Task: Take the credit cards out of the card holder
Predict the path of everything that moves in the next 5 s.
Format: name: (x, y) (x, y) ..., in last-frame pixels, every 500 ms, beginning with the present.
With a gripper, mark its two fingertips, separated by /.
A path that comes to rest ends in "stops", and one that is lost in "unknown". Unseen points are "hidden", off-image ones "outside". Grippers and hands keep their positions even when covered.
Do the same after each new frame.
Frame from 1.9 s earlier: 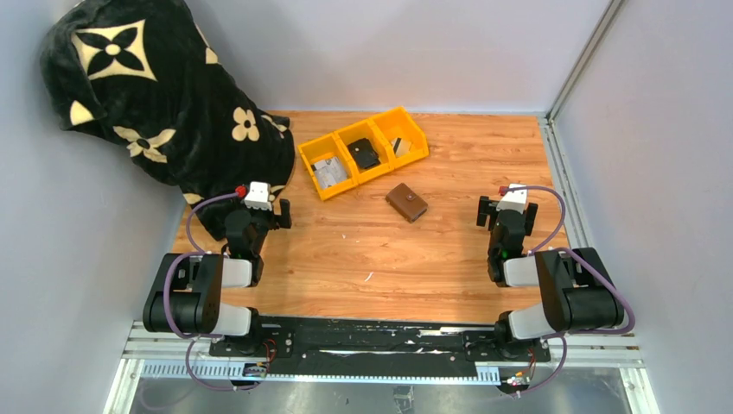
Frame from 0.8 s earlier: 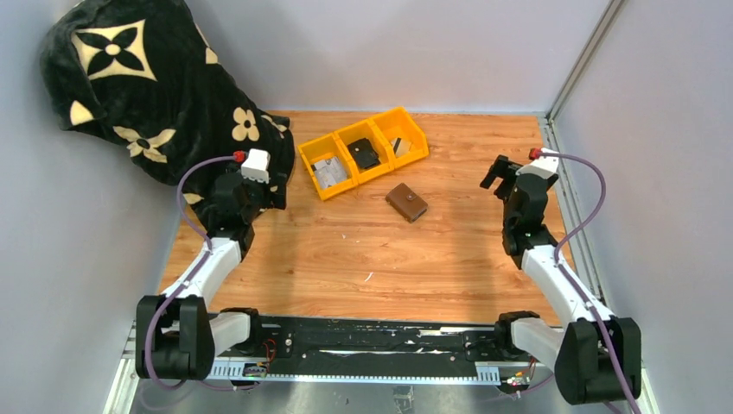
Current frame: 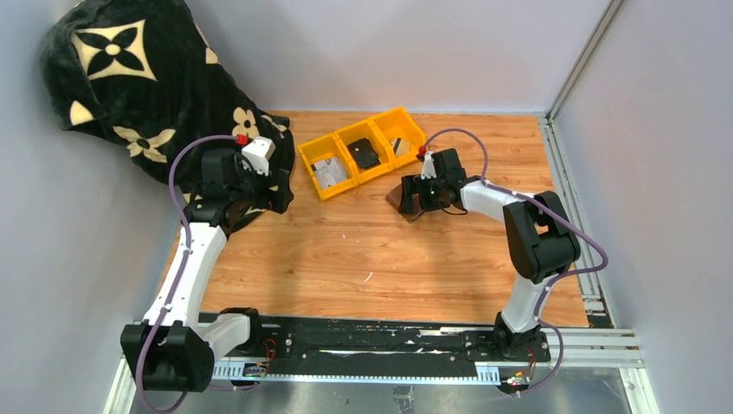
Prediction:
brown leather card holder: (407, 202) (407, 202) (393, 202) (379, 202) (346, 205) (319, 209) (314, 210) (312, 208) stops
robot's left gripper: (263, 183)/(293, 194) (267, 185)/(296, 197) (267, 181)/(296, 194) (268, 174)/(298, 183) (292, 193)/(313, 189) (303, 198)/(318, 194) (308, 200)/(314, 199) (305, 198)/(310, 197) stops
robot's right gripper: (399, 210)/(423, 206) (400, 213)/(426, 201) (394, 213)/(419, 200) (385, 220)/(405, 208) (332, 213)/(353, 200) (307, 215)/(327, 198) (304, 211)/(329, 191) (314, 208)/(333, 194) (308, 204)/(320, 195) (312, 202)/(321, 196) (317, 197)/(317, 197)

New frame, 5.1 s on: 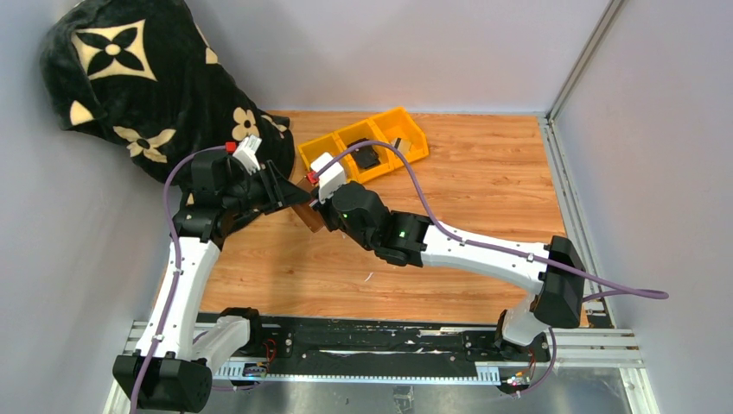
robot's left gripper: (304, 196)/(309, 194) (304, 194)/(309, 193) (305, 195)/(310, 195) (307, 189)/(311, 189) (306, 181)/(309, 182) (306, 181)/(309, 182) (307, 184)/(310, 185) (307, 184)/(309, 185) (308, 194)/(310, 197) stops
robot's right gripper: (317, 197)/(317, 197) (331, 185)/(331, 185) (338, 187)/(363, 170) (332, 218)/(346, 200) (321, 201)/(335, 188) (319, 187)/(323, 179) (327, 184)/(327, 181) (329, 180)/(328, 179) (340, 158)/(339, 159) (351, 168)/(348, 165) (341, 196)/(337, 187)

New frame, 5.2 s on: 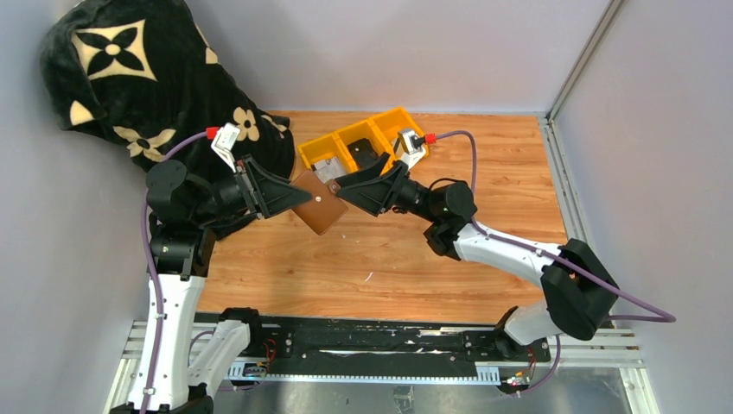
brown leather card holder: (318, 202) (317, 202) (316, 200) (317, 201) (318, 205) (325, 211) (328, 216) (325, 228) (321, 244) (314, 244) (323, 238)
robot's left gripper: (308, 193)/(310, 196) (308, 193)/(310, 196) (307, 191)/(309, 193) (307, 193)/(308, 196) (307, 195)/(309, 198) (305, 198)/(311, 207) (291, 200)/(305, 218) (299, 219)/(306, 232) (308, 231)/(308, 232) (307, 235)/(308, 244) (309, 229)/(309, 229)
robot's right gripper: (337, 192)/(333, 182) (332, 210)/(322, 194) (327, 199)/(324, 192) (330, 175)/(328, 171) (328, 171)/(328, 171) (325, 179)/(325, 179) (315, 190)/(315, 190) (302, 199)/(302, 199) (298, 202)/(298, 202) (298, 205)/(298, 205) (302, 215)/(301, 198)

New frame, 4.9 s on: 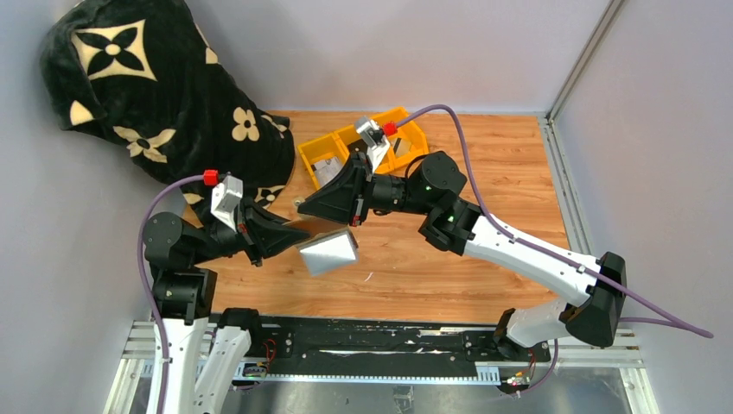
brown leather card holder: (324, 242) (321, 227) (320, 227) (319, 228) (318, 229) (317, 229) (316, 229) stops
robot's left gripper: (309, 232)/(309, 232) (308, 218)/(308, 218) (307, 219)/(307, 219) (307, 219)/(307, 219) (306, 221)/(306, 221) (305, 221)/(305, 221) (303, 222)/(303, 222) (303, 222)/(303, 222) (303, 222)/(303, 222) (304, 223)/(304, 223) (304, 212)/(304, 231)
robot's right gripper: (298, 208)/(298, 207) (355, 225)/(357, 198) (359, 245)/(359, 214) (346, 243)/(346, 211) (333, 237)/(330, 202) (353, 255)/(350, 219) (346, 252)/(344, 217) (340, 240)/(340, 205) (326, 226)/(322, 190) (320, 221)/(318, 210) (314, 215)/(314, 215)

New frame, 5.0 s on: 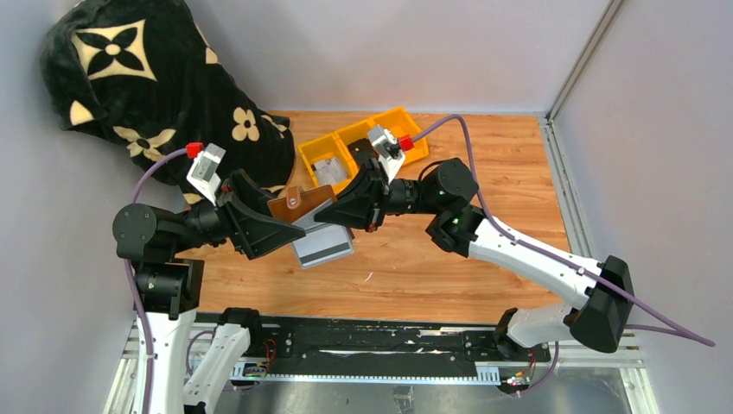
brown leather card holder: (312, 226) (313, 228) (315, 235) (317, 248) (316, 253) (313, 242) (314, 236) (302, 216) (303, 215) (307, 223) (309, 229)
robot's left gripper: (304, 212)/(304, 230) (297, 214)/(298, 217) (302, 225)/(302, 225) (307, 238)/(307, 238) (307, 244)/(307, 244) (302, 228)/(308, 259) (297, 217)/(309, 239) (307, 228)/(308, 247) (305, 225)/(306, 230) (304, 229)/(307, 235) (302, 233)/(309, 248)
robot's right gripper: (314, 216)/(314, 216) (316, 216)/(316, 216) (310, 227)/(306, 208) (322, 250)/(316, 230) (306, 252)/(303, 242) (305, 241)/(305, 240) (312, 227)/(312, 227) (311, 204)/(311, 203) (318, 203)/(318, 202) (317, 213)/(323, 196) (322, 218)/(322, 218)

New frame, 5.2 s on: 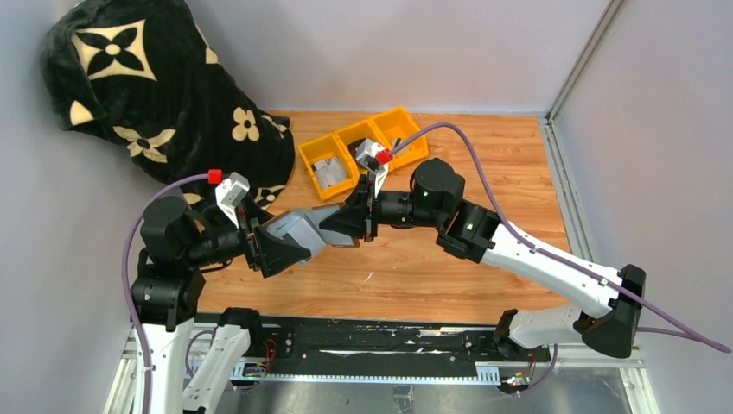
brown leather card holder: (309, 231) (309, 229) (313, 220) (308, 210) (293, 205) (299, 220) (302, 230) (302, 236) (301, 247) (303, 253) (305, 255)
yellow three-compartment bin with cards: (363, 153) (363, 153) (363, 153) (363, 153) (363, 153) (363, 153) (364, 153) (369, 160) (376, 178) (387, 193) (394, 200)
robot's left gripper: (301, 232)/(310, 251) (305, 233)/(310, 251) (307, 226)/(309, 236) (306, 222)/(308, 228) (283, 212)/(290, 216) (288, 229)/(294, 235) (288, 233)/(294, 239) (288, 236)/(294, 243) (286, 250)/(291, 258) (288, 254)/(293, 262) (291, 253)/(296, 261)
robot's right gripper: (319, 224)/(319, 224) (322, 220)/(322, 220) (326, 216)/(326, 216) (330, 212)/(331, 202) (367, 161)/(384, 152) (342, 147)/(358, 141) (341, 153)/(350, 149) (347, 157)/(352, 155) (354, 178)/(359, 178) (362, 193)/(367, 193) (363, 195)/(377, 194)

